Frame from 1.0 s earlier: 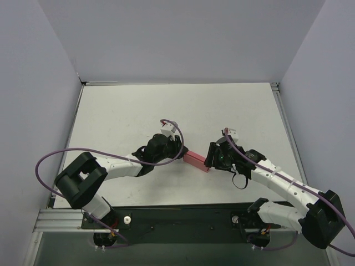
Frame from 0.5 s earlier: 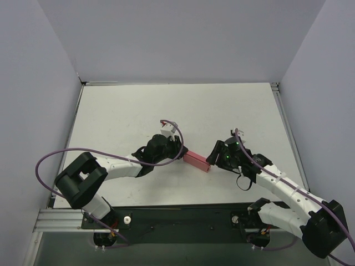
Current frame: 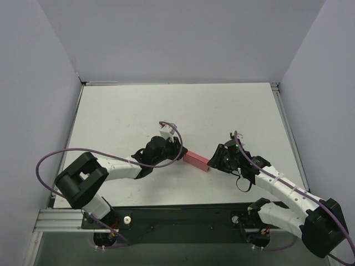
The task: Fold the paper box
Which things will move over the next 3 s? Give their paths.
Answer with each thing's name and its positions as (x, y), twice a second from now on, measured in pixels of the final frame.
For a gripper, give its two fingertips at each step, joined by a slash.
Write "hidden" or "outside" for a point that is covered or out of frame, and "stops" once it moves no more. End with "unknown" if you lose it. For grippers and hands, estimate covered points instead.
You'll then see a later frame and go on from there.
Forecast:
robot's left gripper: (184, 149)/(187, 150) (184, 150)/(187, 151) (182, 152)/(187, 154) (181, 154)/(188, 156) (174, 168)/(185, 174) (142, 147)/(157, 147) (127, 144)/(143, 141)
robot's right gripper: (208, 164)/(215, 166) (208, 163)/(214, 165) (209, 163)/(215, 165) (210, 163)/(215, 165) (209, 167)/(220, 170) (221, 151)/(235, 156) (230, 144)/(244, 150)

